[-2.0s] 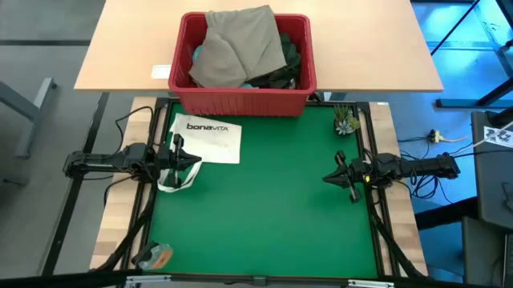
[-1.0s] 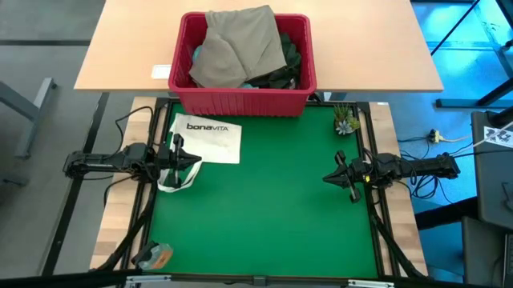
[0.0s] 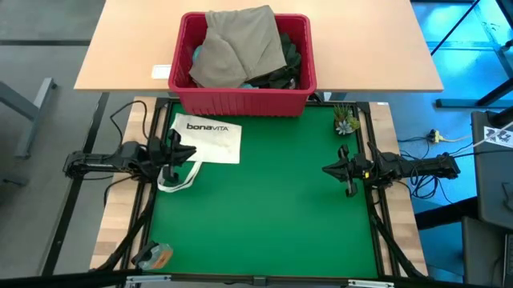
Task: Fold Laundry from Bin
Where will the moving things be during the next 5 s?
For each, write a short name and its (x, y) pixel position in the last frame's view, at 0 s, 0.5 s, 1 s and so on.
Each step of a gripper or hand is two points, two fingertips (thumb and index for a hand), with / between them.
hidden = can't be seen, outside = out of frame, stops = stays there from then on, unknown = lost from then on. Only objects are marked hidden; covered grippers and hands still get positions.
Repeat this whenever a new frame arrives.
left gripper: (196, 147)/(196, 150) (196, 119)/(200, 124) (196, 91)/(204, 98) (206, 64)/(216, 72) (215, 49)/(226, 56) (212, 49)/(224, 57) (212, 52)/(223, 60) (215, 52)/(222, 57) (222, 47)/(224, 50) (229, 36)/(232, 38) (248, 19)/(250, 22)
right gripper: (322, 168)/(322, 170) (322, 166)/(322, 168) (322, 164)/(322, 166) (321, 161)/(321, 164) (321, 159)/(321, 162) (321, 159)/(321, 162) (321, 159)/(321, 162) (321, 159)/(321, 162) (323, 157)/(323, 160) (329, 150)/(329, 153) (339, 135)/(335, 146)
human hand: outside outside outside outside (221, 245)/(201, 241) (224, 210)/(204, 210) (222, 204)/(203, 204) (220, 204)/(204, 203) (223, 207)/(210, 206) (228, 218)/(214, 215) (225, 242)/(211, 238)

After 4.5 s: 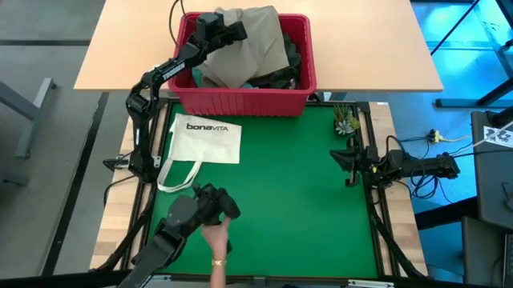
khaki shorts: (243, 46) (247, 46) (251, 46) (252, 60) (255, 72) (261, 82) (262, 86) (263, 90) (267, 102) (271, 114) (274, 127)
left gripper: (229, 36)/(232, 38) (248, 19)/(250, 22) (252, 14)/(253, 17) (253, 17)/(254, 19) (256, 21)/(257, 23) (264, 32)/(265, 34) (264, 36)/(265, 39) (265, 41)/(265, 43) (263, 67)/(264, 69) (262, 93)/(263, 95) (261, 119)/(261, 120)
right gripper: (329, 150)/(329, 153) (339, 135)/(335, 146) (331, 137)/(325, 150) (326, 135)/(318, 150) (316, 135)/(308, 149) (290, 135)/(283, 151) (277, 128)/(270, 144) (265, 122)/(256, 136) (275, 125)/(269, 135) (285, 129)/(282, 135) (295, 134)/(295, 136)
human hand: (228, 218)/(214, 215) (225, 242)/(211, 238) outside outside outside outside outside outside outside outside outside

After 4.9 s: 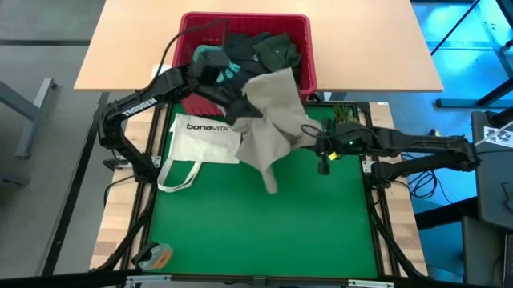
khaki shorts: (274, 124) (274, 141) (274, 158) (274, 172) (275, 173) (275, 173) (275, 174) (276, 174) (281, 175) (285, 183) (289, 193)
left gripper: (261, 114)/(262, 116) (258, 136)/(259, 138) (255, 158)/(255, 161) (252, 176)/(251, 181) (247, 179)/(241, 191) (244, 187)/(234, 203) (242, 203)/(232, 218) (240, 218)/(229, 232) (233, 222)/(229, 227) (232, 228)/(229, 231) (232, 235)/(229, 237)
right gripper: (293, 132)/(293, 134) (303, 141)/(303, 143) (313, 150)/(313, 152) (321, 157)/(321, 159) (321, 157)/(321, 159) (321, 157)/(321, 159) (321, 157)/(321, 159) (321, 157)/(321, 159) (334, 167)/(335, 169) (339, 187)/(340, 189) (343, 209)/(344, 211)

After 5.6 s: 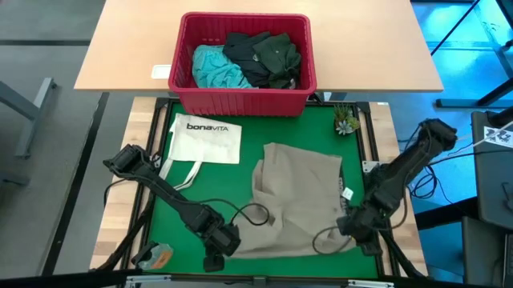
left gripper: (232, 242)/(229, 245) (241, 232)/(229, 247) (256, 200)/(248, 217) (259, 185)/(252, 203) (261, 170)/(256, 189) (261, 163)/(258, 180) (259, 167)/(256, 178) (256, 171)/(255, 176) (246, 172)/(244, 175) (226, 181)/(224, 183) (230, 177)/(221, 186)
right gripper: (347, 235)/(349, 238) (344, 234)/(356, 242) (342, 215)/(354, 228) (337, 201)/(346, 215) (332, 188)/(339, 202) (330, 181)/(334, 193) (330, 184)/(333, 192) stops

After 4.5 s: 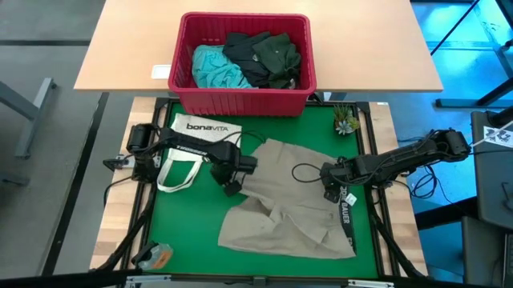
khaki shorts: (289, 204) (289, 204) (289, 204) (289, 204) (289, 204) (289, 205) (289, 209) (290, 213) stops
left gripper: (226, 181)/(224, 183) (230, 177)/(221, 186) (239, 157)/(232, 170) (249, 130)/(246, 145) (260, 138)/(256, 153) (259, 150)/(258, 152) (265, 168)/(264, 170) (272, 186)/(270, 188) (271, 191)/(269, 194) (275, 186)/(268, 198) (274, 172)/(268, 186)
right gripper: (331, 187)/(332, 190) (331, 187)/(332, 190) (331, 187)/(332, 190) (331, 187)/(332, 190) (331, 187)/(332, 190) (331, 187)/(332, 190) (329, 186)/(330, 189) (328, 186)/(329, 188) (307, 177)/(308, 180) (305, 186)/(306, 188) (306, 187)/(307, 190)

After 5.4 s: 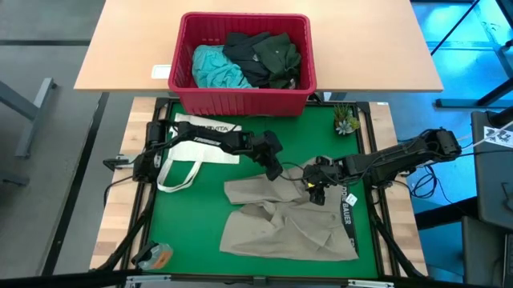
khaki shorts: (290, 214) (290, 214) (290, 214) (290, 214) (290, 214) (290, 211) (288, 208) (286, 205) (283, 201) stops
left gripper: (274, 161)/(269, 176) (275, 165)/(270, 177) (276, 169)/(271, 177) (276, 170)/(274, 175) (277, 169)/(275, 171) (275, 158)/(274, 161) (265, 151)/(263, 154) (253, 144)/(251, 148) (241, 138)/(239, 143) (239, 156)/(235, 164) (241, 179)/(233, 192)
right gripper: (307, 189)/(308, 191) (307, 189)/(308, 191) (307, 189)/(308, 191) (307, 189)/(308, 191) (309, 187)/(310, 190) (322, 182)/(323, 184) (326, 182)/(327, 184) stops

